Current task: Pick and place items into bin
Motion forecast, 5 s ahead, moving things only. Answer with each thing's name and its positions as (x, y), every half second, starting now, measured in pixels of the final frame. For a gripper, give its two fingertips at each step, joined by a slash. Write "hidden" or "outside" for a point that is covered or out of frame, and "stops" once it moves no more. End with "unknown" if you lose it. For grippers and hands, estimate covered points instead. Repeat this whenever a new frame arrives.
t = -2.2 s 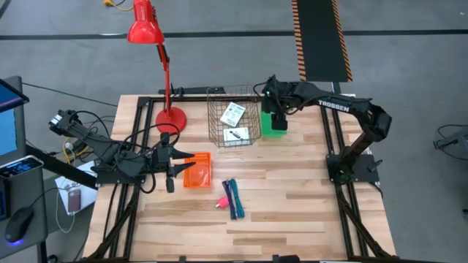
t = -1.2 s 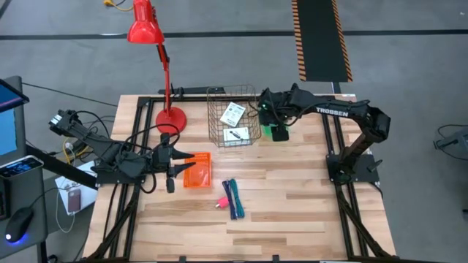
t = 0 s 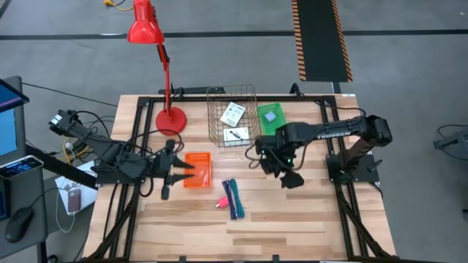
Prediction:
robot's left gripper: (196, 168)/(196, 174) (207, 190)/(206, 196) (217, 187)/(216, 193) (219, 186)/(219, 191) (220, 185)/(219, 191) (222, 188)/(222, 194) (226, 193)/(226, 200) (228, 188)/(230, 196) (231, 193)/(233, 200) (227, 192)/(230, 199) (225, 195)/(227, 202)
robot's right gripper: (283, 187)/(277, 178) (283, 191)/(275, 183) (284, 171)/(276, 166) (298, 184)/(284, 181) (260, 192)/(250, 184) (255, 162)/(251, 151) (265, 147)/(265, 137) (269, 137)/(271, 128) (272, 135)/(274, 126) (272, 137)/(275, 128) (272, 141)/(273, 131)

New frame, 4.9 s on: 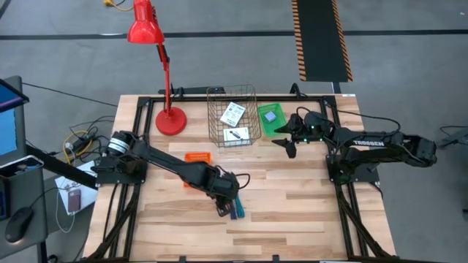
robot's left gripper: (226, 194)/(228, 201) (224, 197)/(226, 204) (223, 200)/(225, 207) (223, 199)/(226, 206) (218, 201)/(221, 208) (214, 203)/(219, 210) (215, 202)/(220, 208) (216, 201)/(220, 208) (215, 205)/(218, 211) (216, 201)/(219, 208) (216, 201)/(220, 208)

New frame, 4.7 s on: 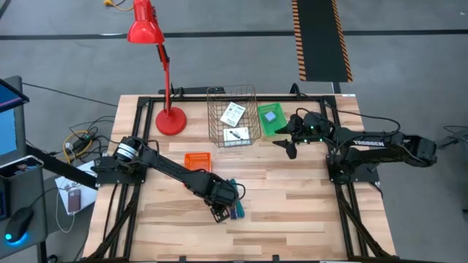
robot's left gripper: (216, 201)/(219, 208) (216, 201)/(220, 208) (217, 204)/(220, 211) (217, 206)/(220, 213) (217, 205)/(221, 211) (218, 207)/(219, 209) (219, 208)/(219, 208) (220, 199)/(220, 199) (221, 178)/(221, 178) (223, 168)/(223, 168) (225, 166)/(225, 166)
robot's right gripper: (272, 142)/(274, 132) (272, 142)/(274, 132) (272, 142)/(274, 132) (272, 142)/(274, 132) (272, 142)/(274, 132) (272, 142)/(274, 133) (272, 142)/(274, 133) (272, 141)/(274, 132) (270, 145)/(269, 135) (269, 155)/(266, 143) (268, 166)/(265, 153)

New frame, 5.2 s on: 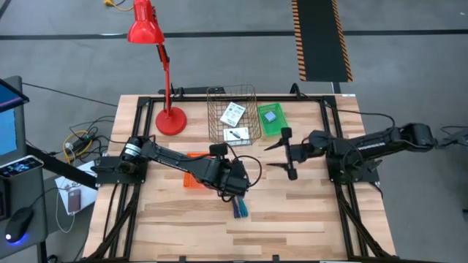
robot's left gripper: (227, 165)/(227, 165) (229, 163)/(229, 164) (229, 164)/(229, 164) (229, 164)/(229, 164) (231, 162)/(231, 163) (232, 162)/(232, 162) (233, 162)/(233, 162) (233, 160)/(234, 166) (228, 167)/(230, 173) stops
robot's right gripper: (266, 164)/(264, 150) (256, 165)/(254, 152) (247, 166)/(244, 153) (241, 169)/(239, 156) (241, 170)/(238, 157) (240, 168)/(239, 158) (240, 164)/(239, 157) (240, 164)/(239, 157) (241, 159)/(240, 152) (246, 142)/(247, 135) (246, 146)/(246, 139)

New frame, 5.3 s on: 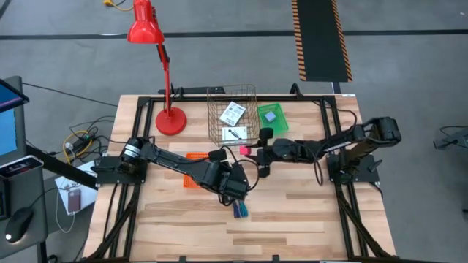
pink charger plug: (245, 150) (262, 134) (271, 123) (274, 120) (275, 123) (276, 123) hidden hidden (277, 122) stops
robot's left gripper: (227, 170)/(229, 177) (227, 170)/(229, 177) (228, 170)/(230, 177) (232, 172)/(234, 178) (232, 173)/(234, 179) (222, 172)/(224, 179) (211, 182)/(212, 190) (210, 190)/(207, 197) (212, 191)/(209, 198) (217, 194)/(215, 201) (226, 194)/(221, 200)
robot's right gripper: (245, 153)/(245, 147) (257, 142)/(259, 135) (275, 119)/(278, 113) (271, 125)/(275, 117) (267, 123)/(272, 115) (263, 128)/(265, 122) (254, 133)/(256, 126) (252, 151)/(254, 144) (254, 171)/(255, 164) (261, 186)/(262, 180) (270, 200)/(270, 195)

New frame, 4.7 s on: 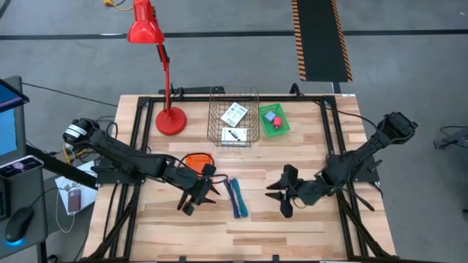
navy coiled cable: (233, 199) (233, 199) (233, 199) (233, 199) (233, 199) (233, 198) (225, 184) (216, 172) (206, 165) (197, 162) (191, 162)
robot's left gripper: (220, 195)/(217, 202) (231, 197)/(226, 202) (233, 201)/(228, 204) (235, 192)/(230, 196) (234, 193)/(229, 196) (232, 194)/(231, 195) (227, 185)/(227, 185) (210, 166)/(210, 166) (201, 159)/(201, 159) (183, 152)/(183, 152) (189, 159)/(188, 159)
robot's right gripper: (265, 193)/(266, 187) (271, 200)/(272, 195) (277, 182)/(279, 177) (283, 168)/(285, 162) stops

